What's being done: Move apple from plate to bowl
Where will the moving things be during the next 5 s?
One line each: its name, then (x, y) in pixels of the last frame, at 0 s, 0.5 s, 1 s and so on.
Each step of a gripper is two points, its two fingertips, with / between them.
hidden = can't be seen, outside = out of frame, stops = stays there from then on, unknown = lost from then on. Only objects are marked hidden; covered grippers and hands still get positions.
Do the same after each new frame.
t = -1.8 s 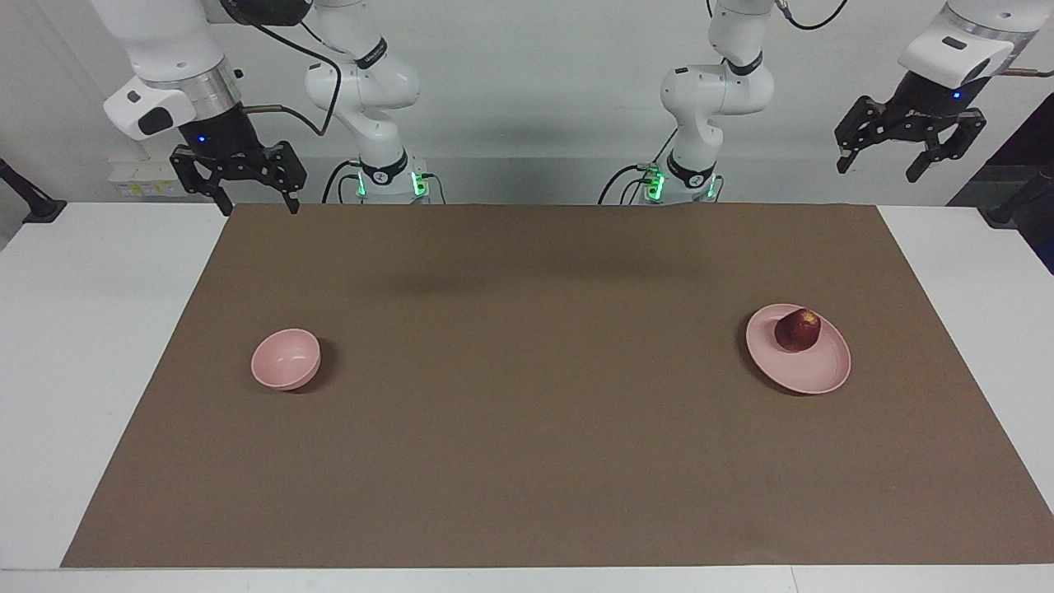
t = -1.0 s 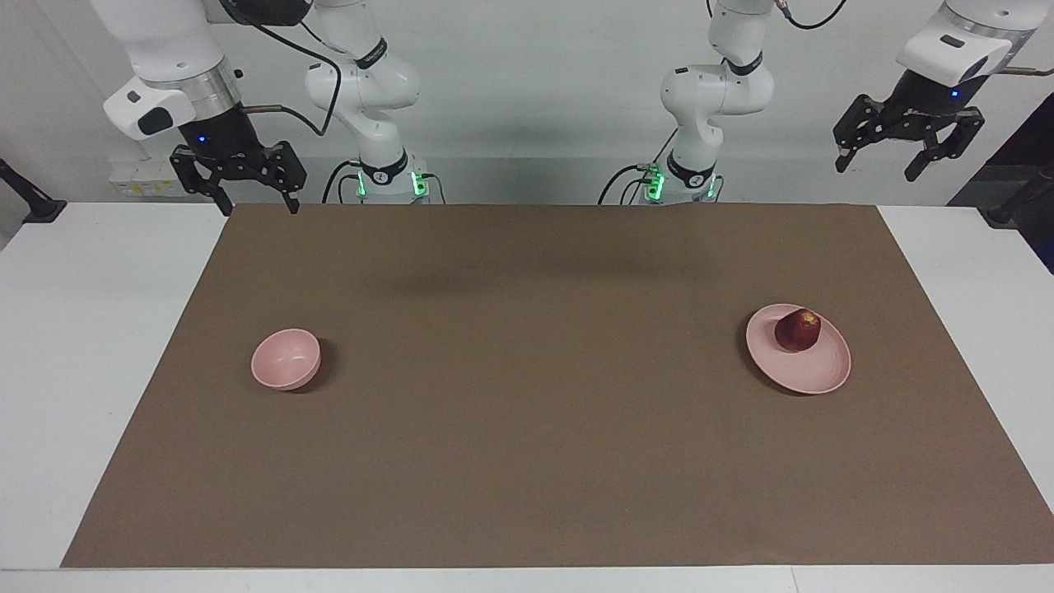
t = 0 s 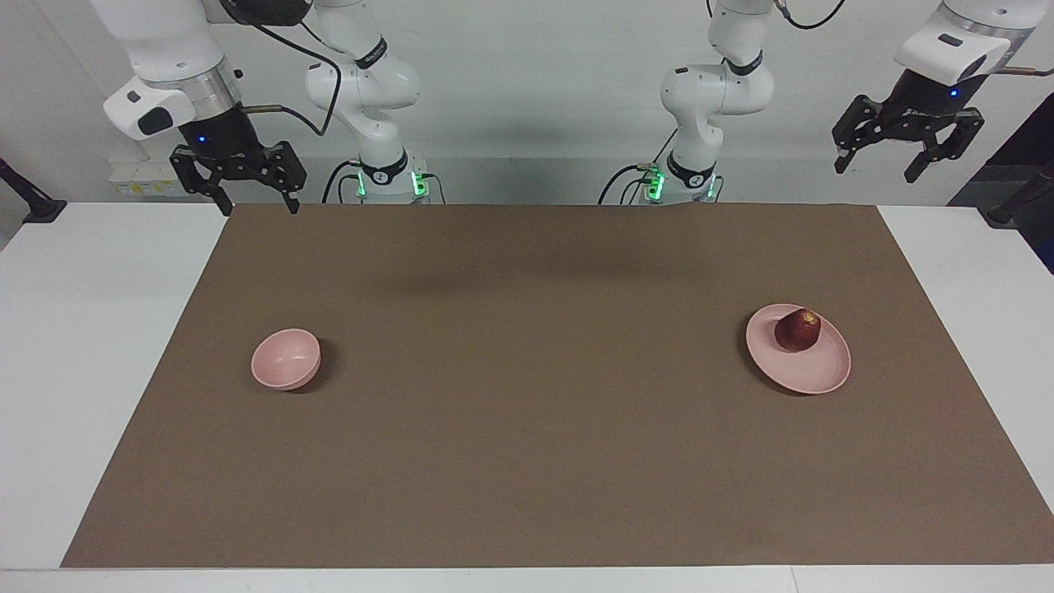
robot's left gripper: (843, 169)/(908, 177) (846, 172)/(911, 179) (845, 202)/(910, 209) (836, 251)/(895, 258) (809, 285)/(862, 292) (790, 308)/(840, 314) (783, 326)/(830, 331) (780, 330)/(822, 334) (784, 332)/(818, 336) (786, 323)/(822, 328) (730, 305)/(762, 316)
robot's right gripper: (231, 211)/(293, 209) (231, 211)/(293, 209) (231, 211)/(293, 209) (231, 211)/(293, 209) (229, 210)/(291, 209) (263, 216)/(324, 211) (312, 257)/(369, 249) (380, 290)/(435, 285) (410, 326)/(460, 323) (422, 319)/(470, 320) (462, 297)/(497, 316)

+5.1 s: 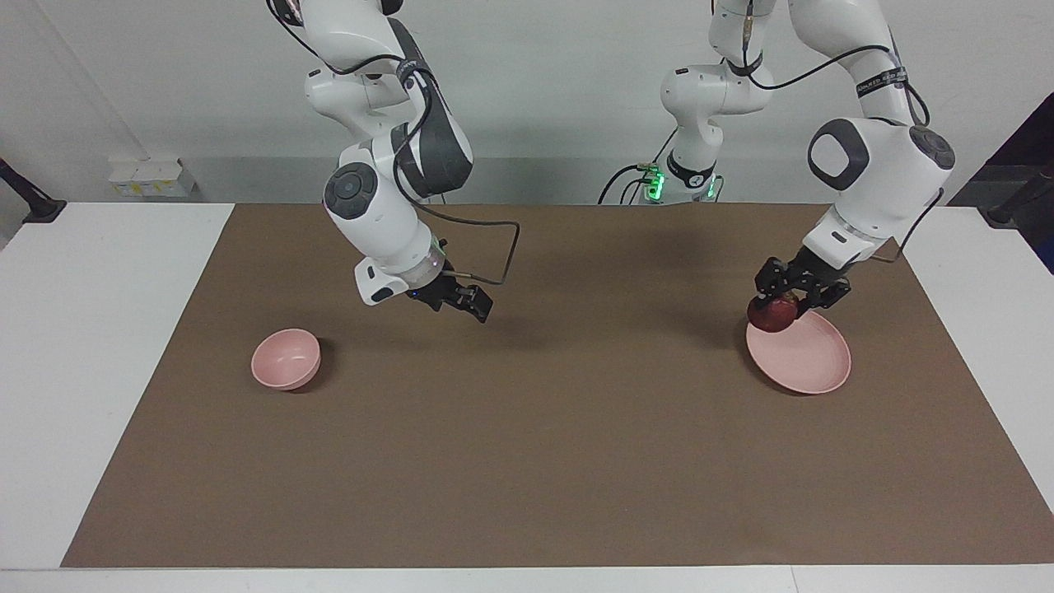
red apple: (772, 311) (695, 303) (624, 277) (613, 274) (603, 272) (603, 270) (602, 271) (578, 286) (522, 314) (462, 333) (377, 370)
robot's left gripper: (715, 303)/(744, 314) (656, 287)/(676, 303) (624, 269)/(637, 288) (598, 261)/(613, 282) (598, 262)/(613, 283) (599, 263)/(614, 284) (599, 259)/(615, 283) (604, 254)/(630, 280) (639, 272)/(675, 293) (725, 290)/(775, 301) (799, 256)/(857, 265)
robot's right gripper: (472, 292)/(503, 316) (505, 282)/(525, 315) (549, 281)/(558, 320) (579, 269)/(585, 309) (595, 258)/(602, 298) (600, 259)/(608, 290) (599, 261)/(607, 291) (573, 278)/(583, 306) (508, 310)/(523, 333) (427, 340)/(452, 355) (361, 372)/(396, 380)

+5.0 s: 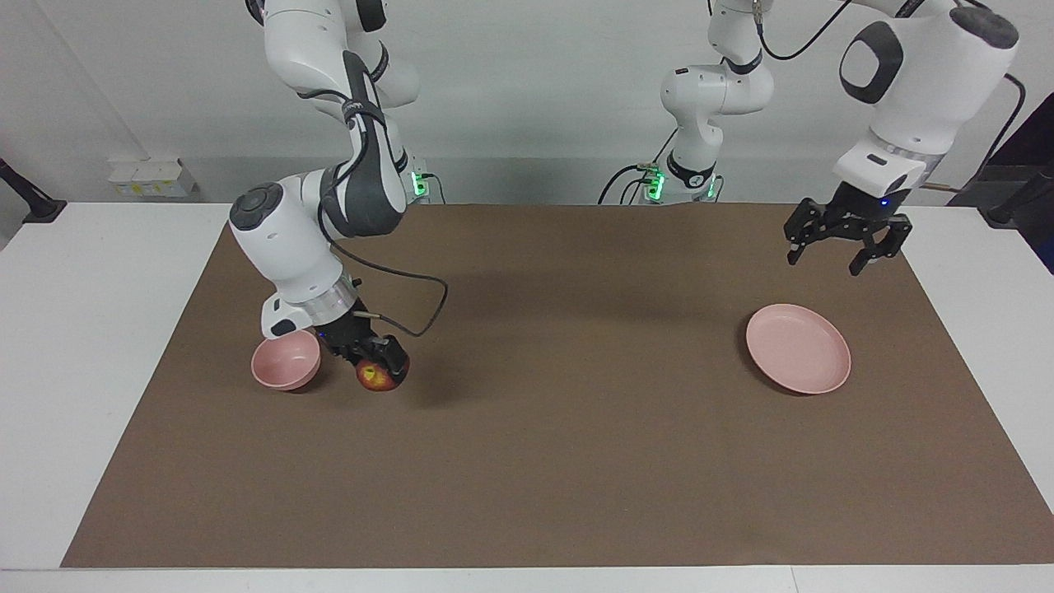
red apple: (380, 371) (307, 361) (277, 347) (281, 350) (285, 365) stops
robot's left gripper: (796, 259)/(854, 269) (845, 200)/(910, 207) stops
robot's right gripper: (364, 370)/(398, 379) (291, 372)/(331, 382) (255, 343)/(292, 354) (265, 353)/(302, 362) (249, 348)/(295, 361) (237, 322)/(289, 329) (236, 283)/(292, 285) (233, 235)/(291, 237) (230, 230)/(288, 231) stops

